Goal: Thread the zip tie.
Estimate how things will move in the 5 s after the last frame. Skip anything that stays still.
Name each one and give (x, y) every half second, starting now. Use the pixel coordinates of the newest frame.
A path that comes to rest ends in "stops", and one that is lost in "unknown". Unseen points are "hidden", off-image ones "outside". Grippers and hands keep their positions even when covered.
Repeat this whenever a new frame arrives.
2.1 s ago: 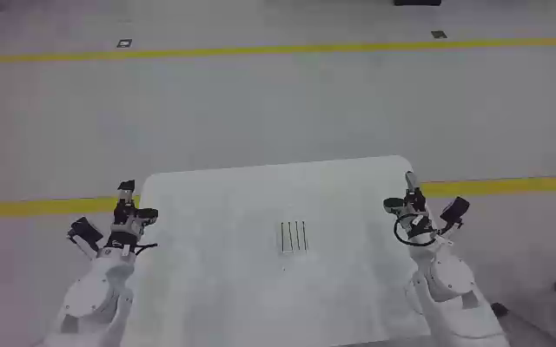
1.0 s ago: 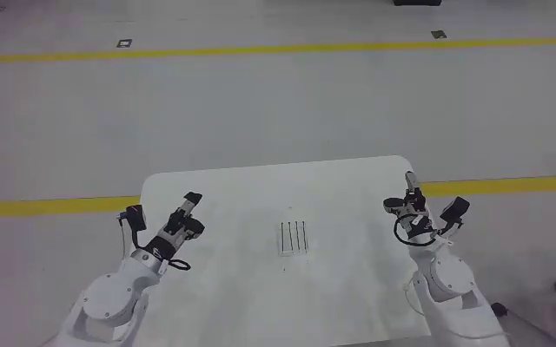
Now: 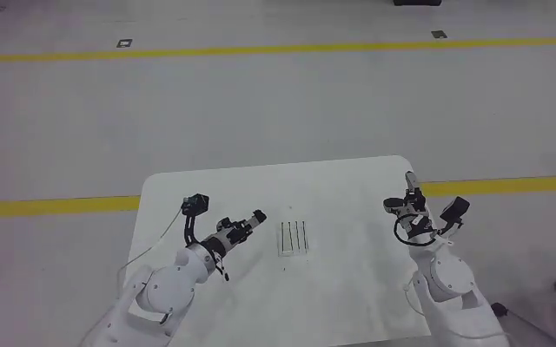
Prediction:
robot's left gripper: (245, 223) (293, 239) (296, 238) (301, 225) (295, 222) (295, 225) (295, 225) (295, 226) stops

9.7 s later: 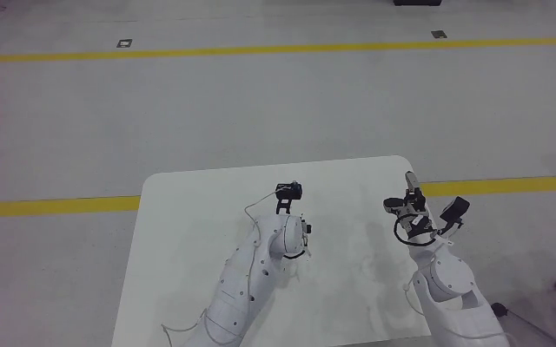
black zip tie: (302, 230) (307, 228) (315, 230) (319, 232) (316, 228) (321, 230) (327, 236) (330, 239) stops
robot's left gripper: (300, 227) (305, 222) (311, 228) (317, 227) (314, 224) (319, 225) (323, 229) (330, 236) stops
robot's right gripper: (400, 191) (400, 191) (386, 185) (370, 188) (372, 190) (368, 204) (363, 206) (353, 212) (348, 211) (340, 216) (339, 218)

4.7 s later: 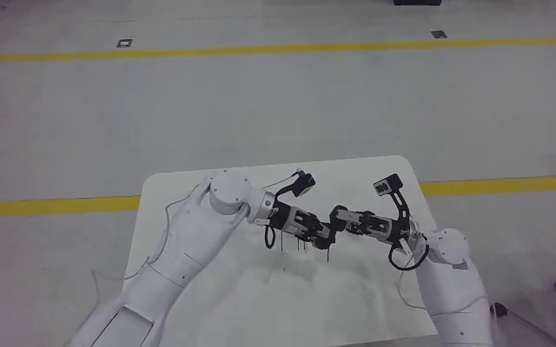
black zip tie: (330, 241) (329, 241) (329, 240) (329, 241) (330, 244) (332, 245) (333, 246) (333, 244) (333, 241) (334, 239) (336, 221)
robot's left gripper: (328, 235) (327, 234) (325, 235) (325, 238) (327, 240) (329, 240) (329, 241) (327, 242) (328, 243) (328, 240) (322, 217)
robot's right gripper: (340, 217) (339, 218) (339, 219) (337, 220) (337, 224) (338, 224) (338, 225) (340, 225) (341, 225) (341, 224) (349, 206)

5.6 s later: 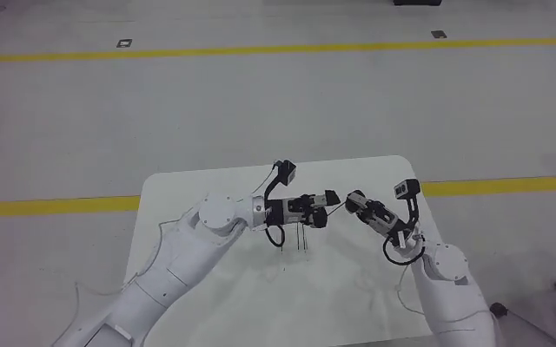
black zip tie: (339, 206) (334, 201) (332, 200) (331, 199) (329, 198) stops
robot's left gripper: (326, 208) (326, 197) stops
robot's right gripper: (353, 200) (349, 196) (351, 192) (346, 193) (344, 196) stops

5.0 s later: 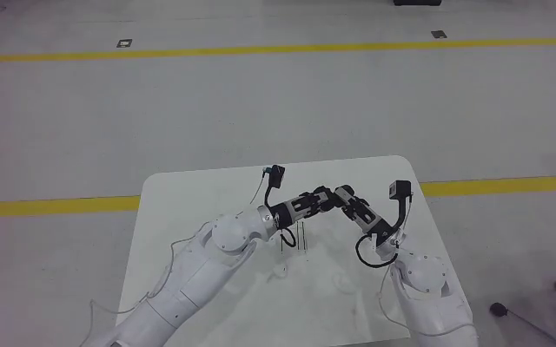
black zip tie: (326, 196) (325, 196) (322, 197) (306, 192) (290, 187) (271, 184) (257, 185) stops
robot's left gripper: (326, 196) (326, 196) (324, 195) (311, 189) (309, 190) (265, 177) (261, 181) stops
robot's right gripper: (340, 194) (339, 194) (342, 191) (365, 193) (366, 194) (325, 211) (307, 223) (287, 228) (285, 229) (281, 229) (279, 228)

